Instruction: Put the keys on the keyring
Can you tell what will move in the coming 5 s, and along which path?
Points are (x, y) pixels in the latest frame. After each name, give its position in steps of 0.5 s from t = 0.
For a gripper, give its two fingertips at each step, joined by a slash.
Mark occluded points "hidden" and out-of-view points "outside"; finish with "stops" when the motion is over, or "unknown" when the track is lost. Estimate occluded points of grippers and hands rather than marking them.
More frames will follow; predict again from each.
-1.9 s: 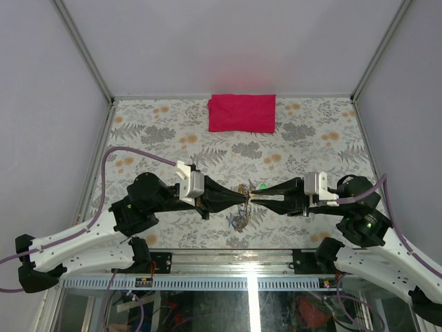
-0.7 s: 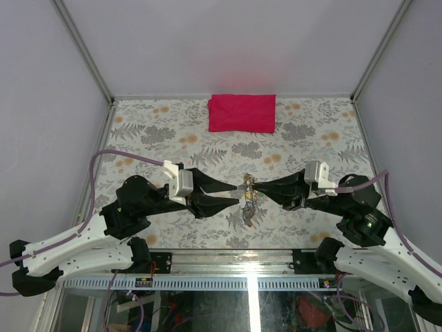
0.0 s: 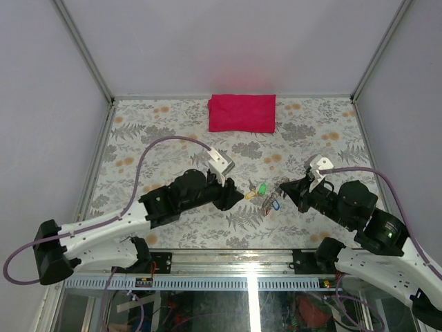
large metal keyring with clips and tags: (275, 196) (295, 195) (294, 197) (293, 198) (292, 198) (292, 198) (292, 198) (292, 198) (297, 197) stops
robot's left gripper: (237, 189)/(243, 194) (254, 186)/(261, 191) (259, 189)/(265, 195) (256, 183)/(263, 189) (259, 182)/(269, 188) (262, 186)/(270, 192) (263, 199)/(269, 204) (260, 193)/(270, 199) (260, 198)/(272, 201) (260, 201)/(267, 204) (261, 202)/(264, 203)
robot's right gripper: (280, 184)/(280, 184) (303, 182)/(303, 182) (303, 184)/(303, 184) (302, 185)/(302, 185) stops

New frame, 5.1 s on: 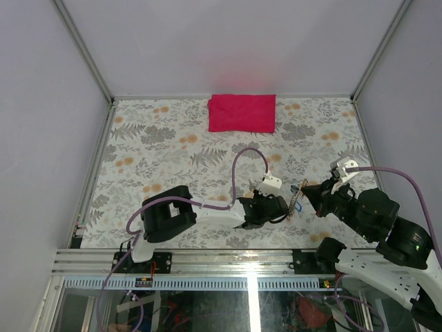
large metal keyring with clips and tags: (297, 199) (290, 203) (285, 204) (254, 209) (238, 209) (230, 209) (230, 213) (230, 212) (233, 214) (233, 215) (236, 212)
key with green tag: hidden hidden hidden (224, 190) (218, 194) (225, 203) (227, 206) stops
robot's left gripper: (261, 203)/(262, 203) (249, 205)/(249, 205) (242, 200)/(242, 200) (225, 180)/(225, 181) (219, 188)/(219, 188) (223, 196)/(223, 196) (226, 197)/(226, 198) (228, 198)/(228, 199) stops
robot's right gripper: (302, 187)/(302, 187) (301, 188)/(301, 188) (290, 192)/(290, 192) (258, 198)/(258, 198) (237, 195)/(237, 195) (232, 198)/(232, 198) (233, 202)/(233, 202) (233, 202)/(233, 202) (234, 202)/(234, 202) (235, 200)/(235, 200) (236, 197)/(236, 197)

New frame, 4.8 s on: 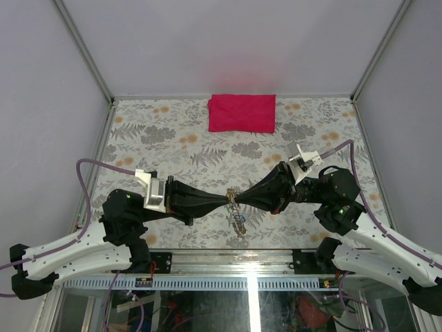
large metal keyring with clips and tags: (236, 212) (237, 211) (238, 210) (238, 209) (243, 198) (243, 200) (245, 204) (247, 205) (246, 206) (246, 206) (241, 206)
key with green tag: (230, 207) (230, 206) (230, 204) (232, 202) (238, 195) (240, 196) (242, 197) (244, 198) (244, 201) (244, 204) (238, 203)
robot's left gripper: (229, 201)/(229, 201) (230, 200)/(230, 200) (230, 197)/(230, 198) (231, 196)/(231, 196) (231, 197)/(231, 198) (229, 194)/(230, 197) (238, 187)/(239, 195) (243, 187)/(244, 196) (246, 189)/(247, 196) (247, 194)/(247, 194) (241, 195)/(241, 196)
robot's right gripper: (236, 198)/(236, 198) (237, 194)/(237, 194) (237, 192)/(237, 192) (239, 189)/(239, 189) (246, 180)/(246, 180) (248, 183)/(248, 183) (251, 188)/(251, 188) (250, 189)/(250, 189) (250, 191)/(250, 191) (250, 191)/(250, 191) (259, 197)/(260, 189)

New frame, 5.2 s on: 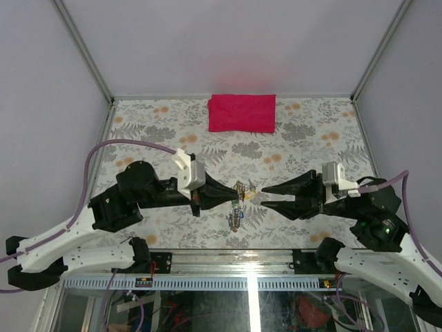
robot's left gripper: (239, 194)/(239, 195) (235, 196)/(235, 196) (233, 197)/(233, 198) (232, 199)/(232, 200) (232, 198)/(232, 199) (232, 198)/(232, 198) (232, 198)/(232, 198) (224, 194)/(225, 204) (232, 196)/(232, 206) (236, 201)/(236, 203) (236, 202)/(236, 203)
robot's right gripper: (260, 201)/(261, 189) (247, 205)/(248, 193) (240, 201)/(240, 191) (236, 200)/(236, 194) (234, 200)/(234, 196) (233, 200)/(233, 196) (233, 199)/(233, 199) (237, 201)/(237, 201) (238, 200)/(238, 200) stops

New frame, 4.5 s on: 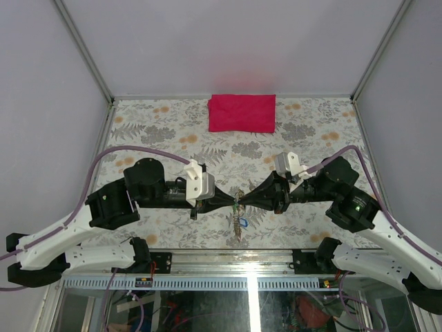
large metal keyring with clips and tags: (239, 214) (241, 214) (242, 212) (242, 207) (244, 206) (247, 205) (246, 204) (247, 205) (245, 209) (239, 209) (236, 209)
key with green tag: (236, 207) (237, 206) (238, 206) (239, 203) (241, 201) (244, 199) (244, 200) (244, 202) (242, 206) (236, 205) (233, 205)
robot's left gripper: (236, 202)/(236, 203) (235, 202)/(235, 203) (237, 202)/(237, 202) (238, 201)/(238, 201) (239, 198)/(239, 200) (239, 189)/(239, 198) (245, 189)/(246, 197) (248, 193)/(248, 194) (245, 198)/(245, 198) (240, 197)/(240, 197) (237, 200)/(237, 200)
robot's right gripper: (239, 200)/(239, 200) (242, 201)/(242, 201) (244, 197)/(244, 197) (245, 192)/(245, 192) (247, 190)/(247, 190) (249, 189)/(249, 189) (249, 189)/(249, 189) (248, 189)/(248, 189) (256, 196)/(256, 187) (251, 205)/(251, 195) (245, 205)/(245, 194)

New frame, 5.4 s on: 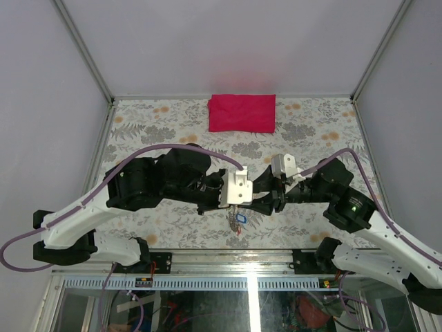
large metal keyring with clips and tags: (235, 212) (233, 210) (236, 211) (242, 215) (241, 214) (240, 214) (244, 215) (245, 215) stops
robot's left gripper: (235, 201)/(235, 201) (235, 199)/(235, 200) (234, 197)/(234, 200) (228, 196)/(229, 206) (237, 199)/(237, 208) (240, 204)/(240, 204) (241, 203)/(241, 203) (240, 202)/(240, 203) (242, 203)/(242, 204) (240, 200)/(240, 207) (241, 192)/(242, 203)
robot's right gripper: (238, 204)/(238, 192) (236, 201)/(235, 198) (236, 199)/(236, 199) (243, 203)/(243, 203) (244, 203)/(244, 203) (245, 204)/(245, 204) (247, 203)/(247, 203) (250, 202)/(250, 202) stops

